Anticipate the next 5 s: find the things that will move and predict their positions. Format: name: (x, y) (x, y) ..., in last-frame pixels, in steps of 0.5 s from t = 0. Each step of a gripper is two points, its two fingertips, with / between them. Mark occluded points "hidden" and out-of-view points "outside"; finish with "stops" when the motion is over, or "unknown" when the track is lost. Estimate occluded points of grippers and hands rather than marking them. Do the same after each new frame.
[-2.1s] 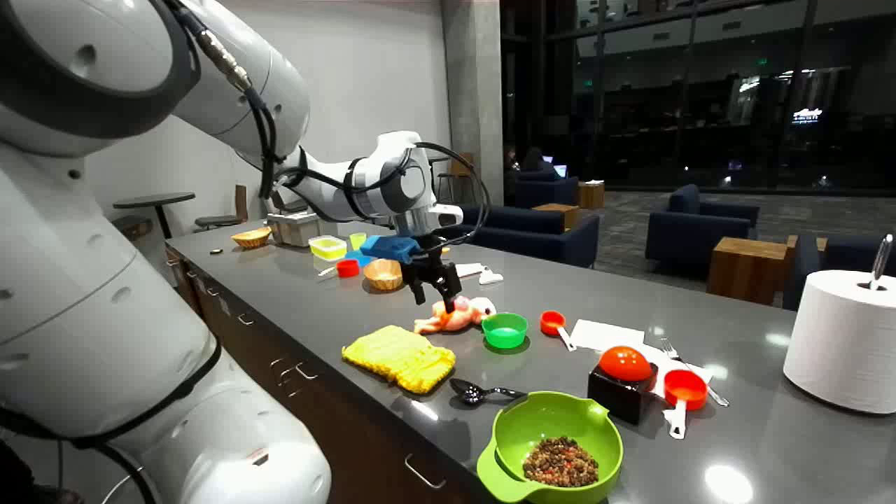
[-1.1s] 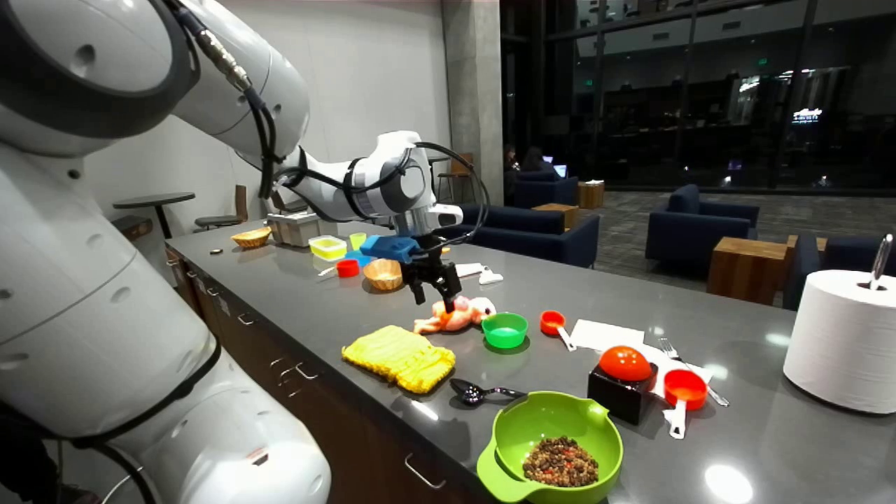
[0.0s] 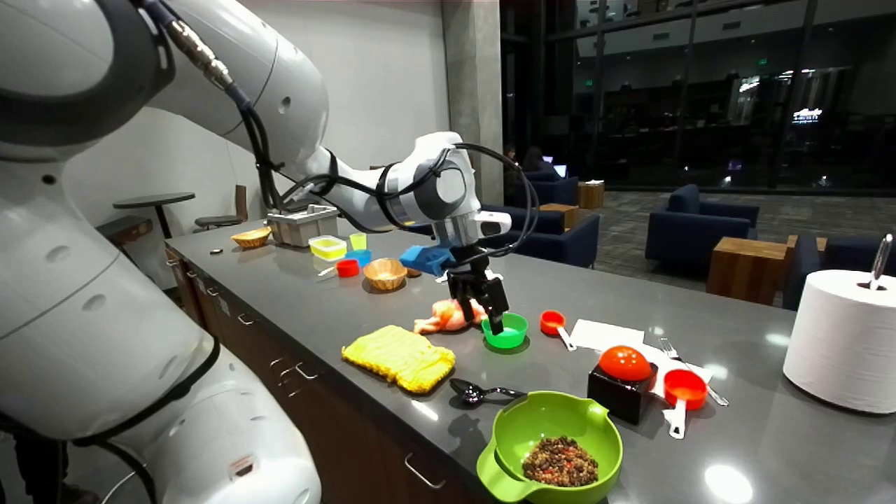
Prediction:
gripper: (497, 332)/(471, 321) (519, 370)/(498, 349) (530, 389)/(510, 362) (537, 380)/(515, 352) (551, 370)/(527, 344) (551, 370)/(527, 344) (551, 370)/(527, 344) (553, 382)/(530, 354) (549, 408)/(529, 377) (544, 436)/(527, 403) (539, 436)/(531, 422)

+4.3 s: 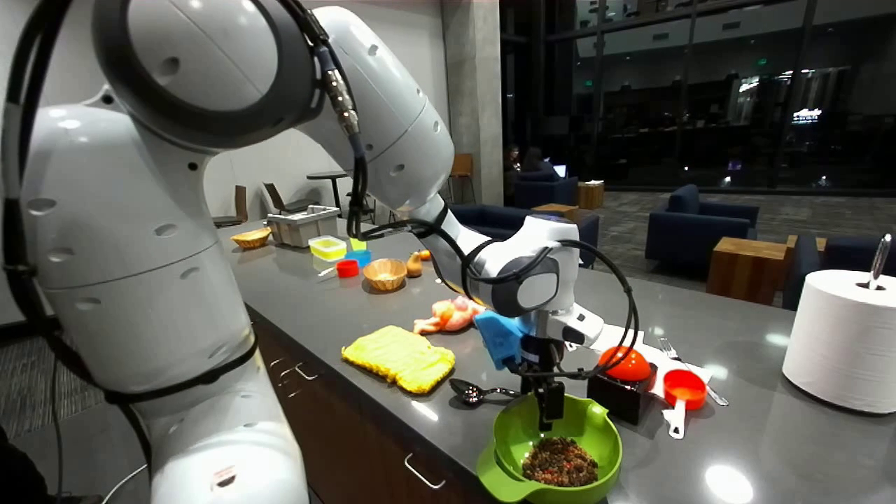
large lime green bowl: (552, 449) (553, 451) (555, 452) (556, 452) (558, 443) (559, 435) (553, 415) (537, 380) (527, 359) (529, 354) (530, 349)
gripper: (545, 429)/(527, 395) (541, 439)/(530, 418) (539, 431)/(535, 423) (538, 429)/(534, 422) (537, 426)/(534, 421) (536, 415)/(533, 412) (532, 397)/(529, 394) (508, 364)/(505, 362) (498, 353)/(494, 352) (496, 351)/(493, 351) (498, 344)/(494, 343)

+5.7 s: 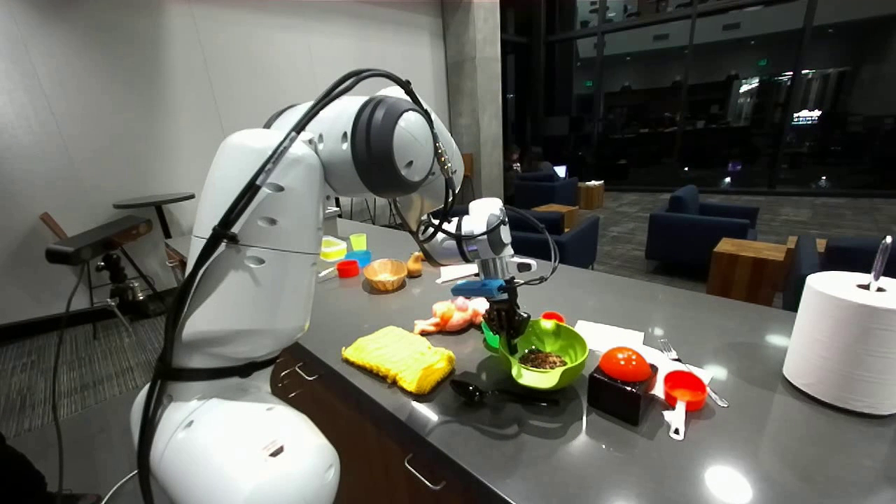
gripper: (514, 352)/(510, 352) (517, 354)/(514, 353) (524, 351)/(512, 349) (533, 339)/(507, 336) (527, 328)/(501, 321) (517, 337)/(498, 324) (502, 366)/(493, 345) (501, 366)/(492, 345) (494, 367)/(485, 346) (486, 371)/(480, 348) (484, 381)/(479, 356)

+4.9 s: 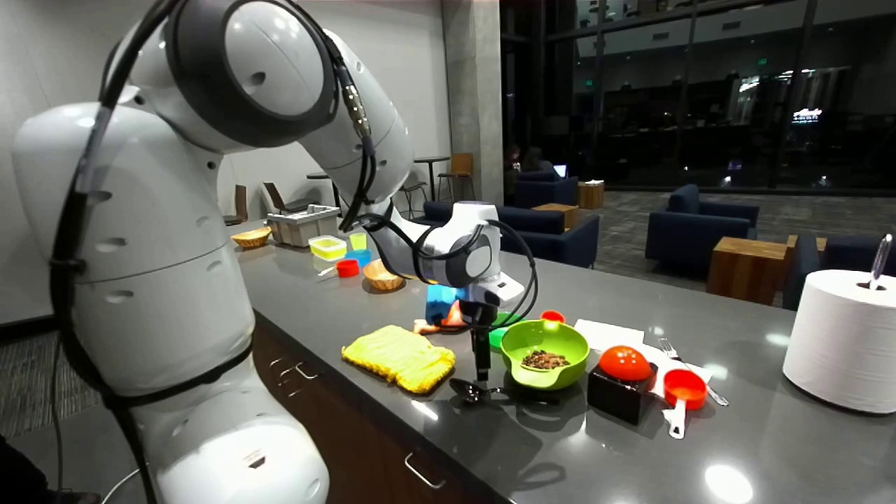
large lime green bowl: (545, 356) (545, 356) (545, 356) (545, 356) (545, 354) (542, 348) (538, 345) (534, 342) stops
black slotted spoon: (500, 393) (500, 393) (500, 393) (500, 393) (500, 383) (490, 370) (475, 356) (459, 342) (442, 328) (435, 314) (445, 294)
gripper: (483, 379)/(479, 354) (487, 389)/(482, 364) (493, 394)/(486, 368) (499, 399)/(491, 374) (497, 388)/(491, 375) (483, 377)/(482, 375) (460, 365)/(459, 363) (449, 350)/(448, 348) (435, 334)/(434, 333) (423, 320)/(422, 318) (440, 302)/(438, 301)

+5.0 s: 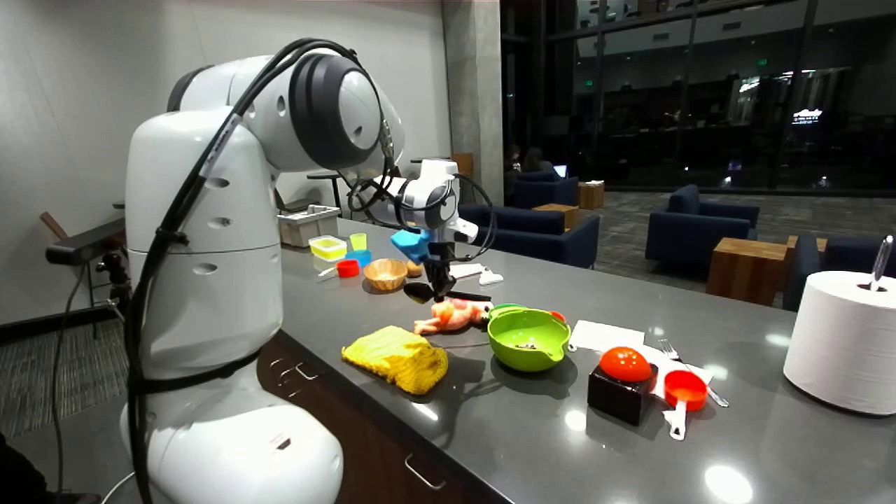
black slotted spoon: (445, 294) (476, 279) (496, 292) (505, 311) (506, 319) (506, 327) stops
gripper: (440, 302)/(438, 301) (469, 285)/(468, 283) (486, 295)/(485, 293) (492, 308)/(491, 305) (497, 321)/(497, 318) (498, 335)/(497, 324) (498, 342)/(490, 316) (500, 343)/(487, 317) (511, 336)/(492, 317) (516, 312)/(495, 298) (486, 300)/(469, 288)

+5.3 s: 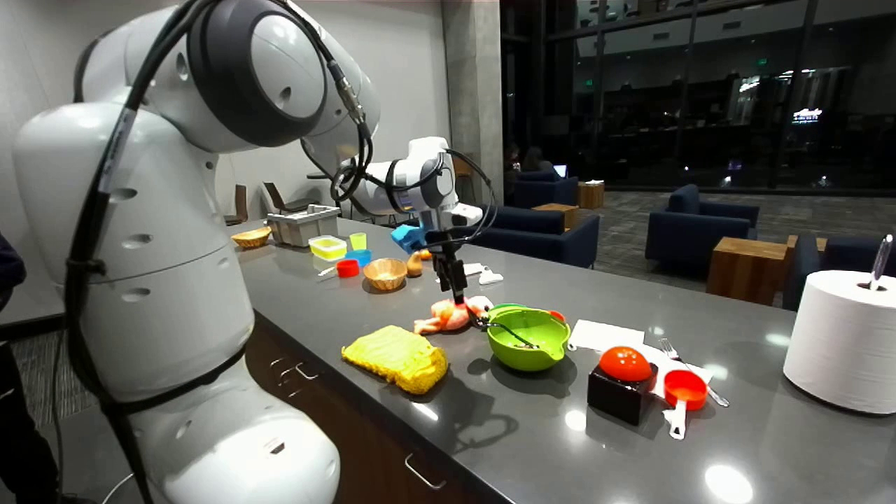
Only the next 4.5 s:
yellow towel: (396, 358) (396, 358) (396, 358) (396, 358) (396, 358) (397, 357) (402, 359) (413, 365) (418, 363) (416, 356)
gripper: (460, 304)/(447, 291) (447, 329)/(435, 312) (438, 353)/(429, 334) (436, 371)/(427, 351) (433, 379)/(427, 365) (430, 372)/(429, 369) (436, 370)/(435, 368) (445, 369)/(444, 368) (444, 351)/(443, 350) (430, 337)/(429, 336)

